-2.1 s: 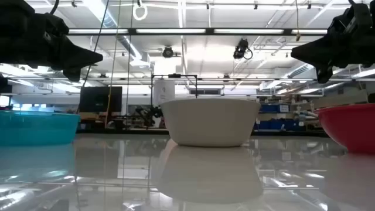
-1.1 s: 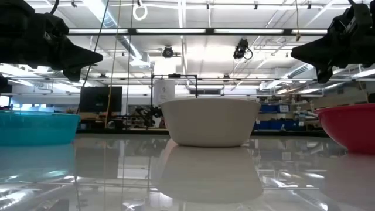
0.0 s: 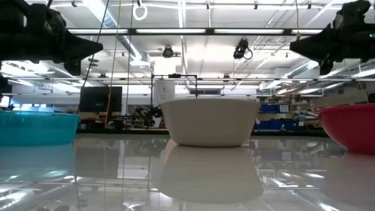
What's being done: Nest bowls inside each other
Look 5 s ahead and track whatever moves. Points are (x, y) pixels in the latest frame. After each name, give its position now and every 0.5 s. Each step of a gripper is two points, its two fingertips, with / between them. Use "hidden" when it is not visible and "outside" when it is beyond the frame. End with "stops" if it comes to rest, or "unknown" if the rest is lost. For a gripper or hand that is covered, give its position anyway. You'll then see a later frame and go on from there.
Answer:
white bowl: (210, 122) (210, 122) (210, 122) (210, 122) (203, 109) (196, 97) (191, 93) (187, 104) (186, 115) (188, 122) (188, 122)
robot's left gripper: (102, 47)/(101, 46) (105, 53)/(105, 52) (109, 77)/(110, 75) (109, 90)/(110, 89) (109, 89)/(110, 88) (109, 90)/(110, 88) (110, 89)/(110, 87) (110, 89)/(110, 88) (107, 94)/(108, 93) (107, 95)/(108, 94) (104, 93)/(105, 92)
robot's right gripper: (290, 46)/(289, 49) (274, 81)/(275, 83) (230, 99)/(236, 101) (215, 103)/(219, 109) (214, 119)/(214, 120) (186, 67)/(186, 67) (208, 90)/(209, 90) (197, 100)/(198, 100) (203, 112)/(205, 113) (198, 110)/(203, 112) (199, 102)/(206, 104)

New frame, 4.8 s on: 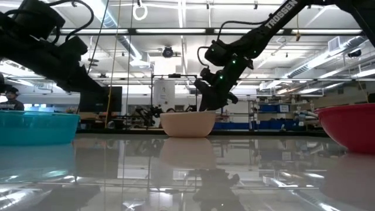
translucent teal bowl: (32, 128) (32, 128) (32, 128) (32, 128) (32, 128) (32, 128) (32, 128) (32, 128) (32, 128) (32, 128) (88, 115)
robot's left gripper: (105, 93)/(105, 92) (104, 93)/(105, 92) (102, 89)/(102, 88) (78, 80)/(75, 75) (75, 103)/(72, 101) (20, 43)/(9, 33) outside outside (42, 108)/(38, 110) (47, 123)/(44, 124) (109, 103)/(109, 103)
robot's right gripper: (200, 112)/(207, 113) (204, 112)/(211, 113) (198, 104)/(204, 106) (211, 72)/(215, 75) (300, 76)/(302, 77) (294, 70)/(296, 70) (255, 78)/(257, 80) (256, 80)/(259, 82) (257, 81)/(260, 83) (259, 104)/(262, 104) (192, 75)/(197, 80)

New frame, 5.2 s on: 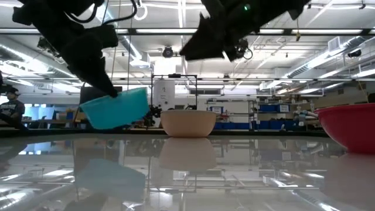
translucent teal bowl: (116, 108) (137, 98) (157, 96) (172, 93) (181, 92) (192, 101) hidden hidden hidden hidden hidden
orange bowl with blue interior: hidden hidden hidden hidden hidden hidden hidden hidden hidden (11, 109) (97, 94)
robot's left gripper: (116, 96)/(116, 96) (138, 74)/(138, 74) (152, 84)/(152, 84) (160, 76)/(160, 76) (164, 70)/(166, 70) (148, 59)/(153, 57) (126, 82)/(128, 80) (17, 97)/(2, 80) outside outside (161, 54)/(161, 54)
robot's right gripper: (182, 54)/(187, 59) (168, 35)/(173, 39) (173, 50)/(178, 49) (182, 75)/(189, 74) (191, 84)/(191, 84) (200, 104)/(200, 105) (192, 107)/(196, 109) (198, 78)/(204, 81) (220, 91)/(227, 95) (234, 72)/(238, 76) (258, 80)/(261, 82)

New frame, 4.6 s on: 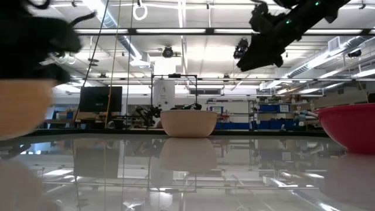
white bowl: (188, 122) (188, 122) (188, 122) (188, 122) (188, 122) (188, 122) (189, 121) (189, 121) (192, 121) (203, 122) (203, 122)
pale pink bowl: (188, 125) (188, 125) (188, 125) (188, 125) (188, 125) (188, 125) (189, 124) (189, 124) (192, 124) (204, 124) (204, 124)
orange bowl with blue interior: (11, 109) (119, 90) (186, 89) (189, 108) (187, 113) (187, 114) (190, 114) (191, 114) (194, 114) (204, 114) (204, 114)
red bowl: (363, 128) (363, 128) (363, 128) (363, 128) (363, 128) (363, 128) (363, 128) (363, 128) (363, 128) (363, 126) (361, 120)
robot's left gripper: (31, 117)/(30, 116) (169, 53)/(169, 53) (188, 93)/(189, 93) (183, 110)/(184, 110) (181, 111)/(186, 111) (184, 100)/(188, 101) (185, 105)/(189, 106) (198, 93)/(201, 93) (203, 105)/(206, 105) (202, 95)/(206, 96) (183, 73)/(186, 73)
robot's right gripper: (238, 67)/(241, 71) (261, 83)/(264, 86) (277, 101)/(280, 103) (278, 101)/(281, 103) (281, 101)/(284, 103) (282, 100)/(284, 102) (283, 100)/(285, 102) (332, 110)/(330, 115) (343, 110)/(339, 115) (349, 118)/(343, 121) (349, 122)/(343, 127)

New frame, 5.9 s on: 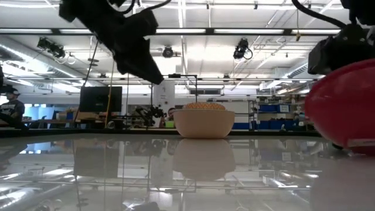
red bowl: (359, 107) (287, 90) (215, 72) (197, 84) (202, 105) (206, 108) (205, 111) stops
robot's left gripper: (159, 84)/(162, 81) (154, 98)/(156, 94) (145, 80)/(144, 76) (131, 61)/(130, 56) (132, 63)/(132, 59) (132, 62)/(132, 56) (130, 49)/(129, 43) (131, 12)/(128, 6) (111, 12)/(108, 5) (105, 43)/(105, 43) (105, 58)/(105, 58)
robot's right gripper: (358, 146)/(339, 148) (266, 82)/(265, 83) (213, 69)/(213, 69) (210, 89)/(211, 89) (209, 99)/(212, 102) (222, 110)/(227, 115) (220, 84)/(224, 88) outside outside (292, 22)/(292, 22) (298, 41)/(298, 41)

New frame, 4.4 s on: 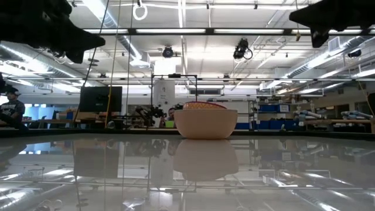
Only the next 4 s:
robot's left gripper: (104, 42)/(103, 41) (105, 56)/(105, 56) (100, 58)/(100, 58) (100, 61)/(100, 61) stops
robot's right gripper: (289, 18)/(289, 18) (299, 34)/(299, 34) (291, 52)/(291, 52) (292, 51)/(292, 51) (290, 51)/(289, 52) stops

